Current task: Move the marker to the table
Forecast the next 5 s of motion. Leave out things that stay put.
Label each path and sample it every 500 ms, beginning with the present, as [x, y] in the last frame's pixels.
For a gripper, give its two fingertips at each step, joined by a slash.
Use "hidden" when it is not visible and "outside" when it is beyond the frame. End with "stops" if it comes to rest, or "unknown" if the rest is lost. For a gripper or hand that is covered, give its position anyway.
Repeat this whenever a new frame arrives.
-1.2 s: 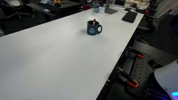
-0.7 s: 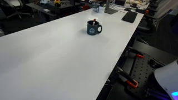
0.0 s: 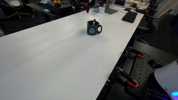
marker with red-brown cap: [93, 26] [93, 26] [93, 26] [93, 26] [93, 26] [93, 26] [92, 24] [89, 19] [84, 13] [87, 23] [89, 32]
gripper: [87, 12]/[75, 12] [91, 13]/[79, 11] [93, 15]/[81, 14] [95, 16]/[85, 16] [97, 21]/[90, 21] [95, 23]/[92, 23] [94, 23]/[92, 23] [90, 18]/[88, 18] [83, 6]/[81, 6] [79, 16]/[76, 16] [86, 27]/[84, 28]

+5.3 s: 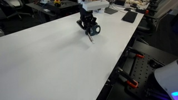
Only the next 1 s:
marker with red-brown cap: [90, 37] [91, 40] [92, 42]
gripper: [89, 33]/[87, 34] [91, 39]/[88, 41] [93, 38]/[87, 43]

